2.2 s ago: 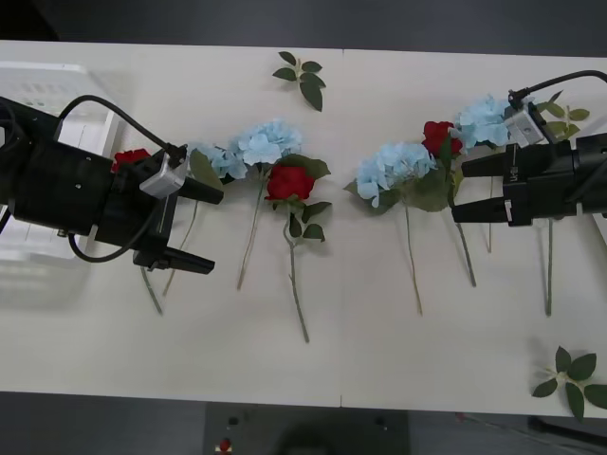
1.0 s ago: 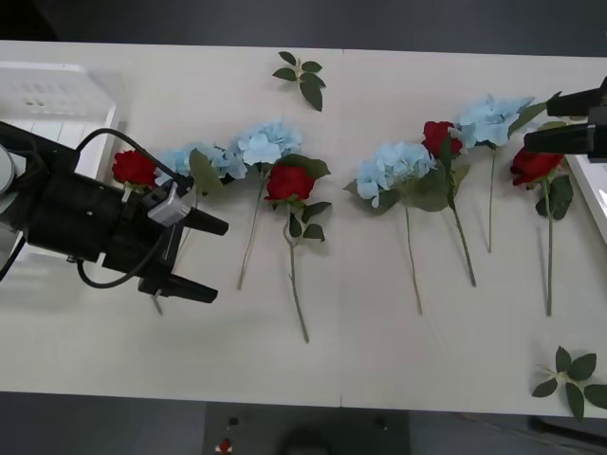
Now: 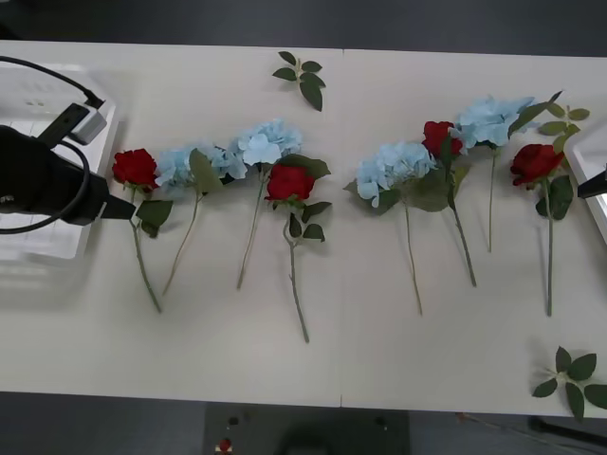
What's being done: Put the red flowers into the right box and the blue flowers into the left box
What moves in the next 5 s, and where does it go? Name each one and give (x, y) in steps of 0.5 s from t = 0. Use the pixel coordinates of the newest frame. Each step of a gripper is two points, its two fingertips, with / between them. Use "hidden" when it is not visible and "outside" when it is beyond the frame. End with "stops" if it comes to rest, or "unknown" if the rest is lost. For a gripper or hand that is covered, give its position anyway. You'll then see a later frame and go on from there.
red rose: (140, 210) (140, 210) (140, 210) (140, 210) (140, 210) (141, 210) (140, 210) (136, 209) (87, 169) (140, 171) (182, 189)
red rose: (545, 207) (545, 207) (545, 206) (543, 206) (541, 205) (556, 193) (578, 177) hidden hidden hidden hidden
robot's left gripper: (129, 210)/(85, 186) (130, 194)/(76, 198) (158, 217)/(108, 218) (153, 209)/(102, 210) (167, 221)/(119, 224) (158, 222)/(122, 223) (140, 223)/(140, 223) (132, 219)/(131, 219) (82, 183)/(81, 183) (141, 189)/(141, 189) (174, 222)/(174, 222)
robot's right gripper: (584, 194)/outside (543, 215)/(595, 225) (522, 224)/(571, 235) (524, 233)/(573, 243) (525, 238)/(546, 242) (538, 240)/(539, 240) (604, 189)/(605, 189) outside outside outside outside

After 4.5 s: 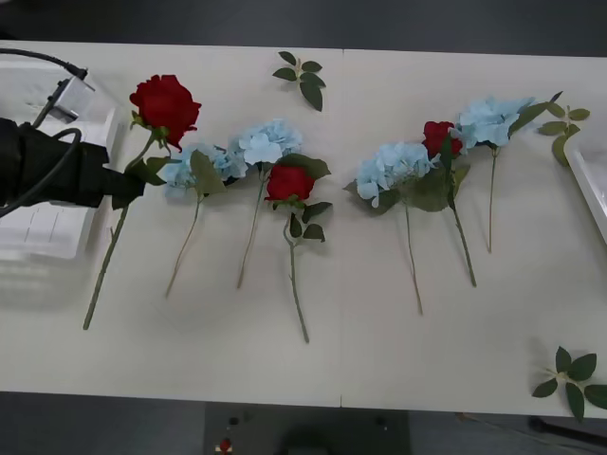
red rose: (140, 171) (182, 189) (223, 207) (269, 246) (294, 255) (318, 264) (321, 255) (323, 246) (326, 237) (318, 220) (323, 221)
robot's left gripper: (141, 189)/(141, 189) (174, 222)/(174, 222) (223, 226)/(223, 226) (264, 271)/(264, 270) (289, 273)/(289, 272) (313, 288)/(312, 287) (331, 294)/(331, 294) (332, 295)/(331, 295) (329, 258)/(328, 257) (323, 242)/(322, 241) (327, 244)/(327, 243)
robot's right gripper: outside outside outside outside (577, 173)/(586, 183) (476, 217)/(496, 220) (476, 240)/(497, 243) (459, 292)/(484, 289) (430, 312)/(457, 306) (383, 308)/(411, 299) (351, 307)/(378, 296)

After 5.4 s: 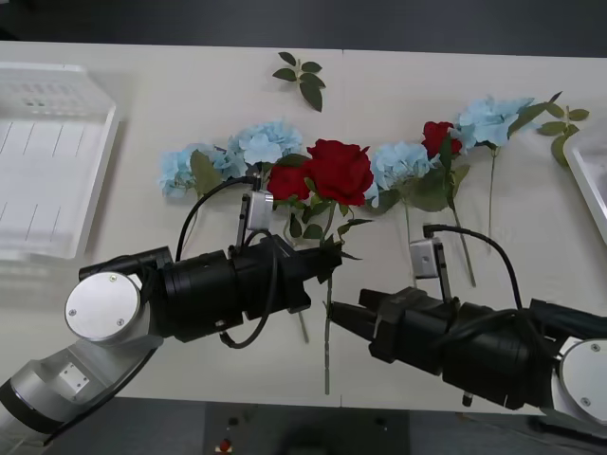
red rose: (336, 232) (336, 232) (336, 232) (342, 225) (345, 221) hidden hidden hidden hidden hidden hidden
robot's left gripper: (339, 254)/(339, 254) (339, 254)/(339, 254) (339, 254)/(339, 254) (349, 260)/(331, 247) (352, 267)/(326, 246) (262, 219)/(241, 200) (185, 209)/(157, 195) (190, 206)/(155, 189) (205, 205)/(167, 190) (217, 226)/(180, 207) (211, 226)/(185, 209)
robot's right gripper: (326, 308)/(353, 297) (291, 324)/(319, 310) (307, 315)/(313, 313) (311, 311)/(312, 310) (360, 274)/(360, 273) (543, 215)/(544, 215) outside outside outside outside outside

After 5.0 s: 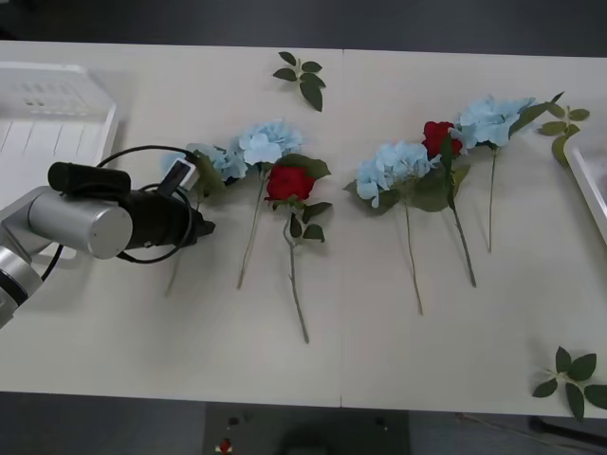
blue hydrangea: (193, 194) (194, 191) (189, 181) (136, 135) (34, 54) (10, 56) (6, 78) (2, 100) (14, 124) (27, 148) (28, 148)
blue hydrangea: (496, 146) (496, 146) (496, 146) (496, 146) (496, 146) (500, 140) (506, 132) (511, 124) (547, 72) (583, 19) (427, 19)
robot's left gripper: (211, 226)/(185, 209) (192, 220)/(191, 219) (193, 221)/(193, 221) (132, 184)/(132, 183) (32, 84)/(31, 84) (20, 86)/(19, 86) outside outside outside (14, 149)/outside (22, 164)/outside
robot's right gripper: outside (583, 149)/outside (531, 159)/(563, 168) (510, 187)/(542, 195) (490, 180)/(522, 188) (459, 179)/(489, 187) (475, 187)/(476, 187) (491, 164)/(491, 164) outside (543, 26)/(543, 26) (410, 59)/(411, 58)

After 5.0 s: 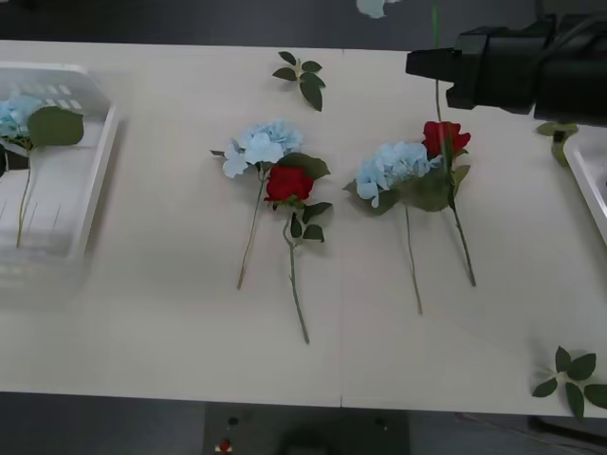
blue hydrangea: (427, 19) (299, 40) (260, 52) (251, 64) (251, 66) (251, 66) (251, 66) (252, 66) (251, 64) (247, 61) (228, 57)
robot's left gripper: (22, 164)/outside (57, 140)/(32, 139) (117, 173)/(108, 160) (192, 216)/(195, 192) (255, 237)/(254, 211) (310, 212)/(300, 186) (319, 192)/(311, 177) (314, 178)/(314, 178) (314, 176)/(314, 176) (312, 176)/(312, 176) (305, 175)/(305, 174)
robot's right gripper: (410, 59)/(411, 58) (293, 79)/(294, 79) (253, 84)/(253, 84) (250, 114)/(251, 113) (251, 110)/(251, 110) (251, 110)/(251, 110) (251, 110)/(251, 110) (251, 110)/(251, 110) (235, 118)/(265, 104) (239, 106)/(278, 98) (394, 105)/(411, 101)

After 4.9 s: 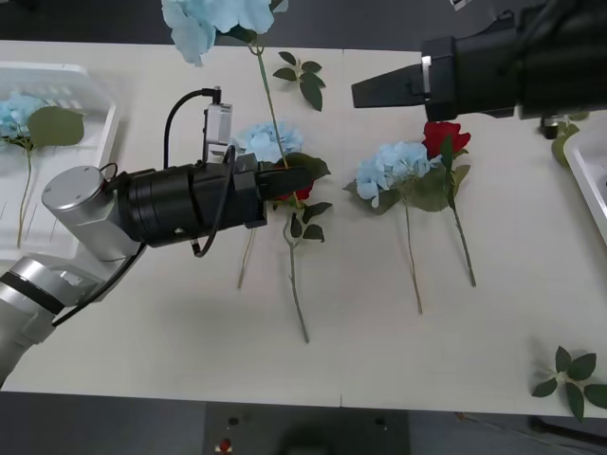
blue hydrangea: (243, 60) (169, 47) (24, 52) hidden hidden hidden (9, 136) stops
robot's left gripper: (310, 174)/(310, 174) (239, 160)/(239, 160) (85, 157)/(85, 157) outside outside outside outside (30, 156)/(2, 172) (85, 163)/(76, 160) (179, 176)/(157, 171) (242, 179)/(212, 172)
robot's right gripper: (357, 93)/(380, 90) (492, 148)/(507, 144) (450, 182)/(481, 183) (454, 208)/(492, 206) (427, 228)/(466, 223) (421, 226)/(459, 220) (417, 217)/(456, 210) (433, 214)/(452, 210) (440, 218)/(440, 218) (563, 156)/(564, 156) outside

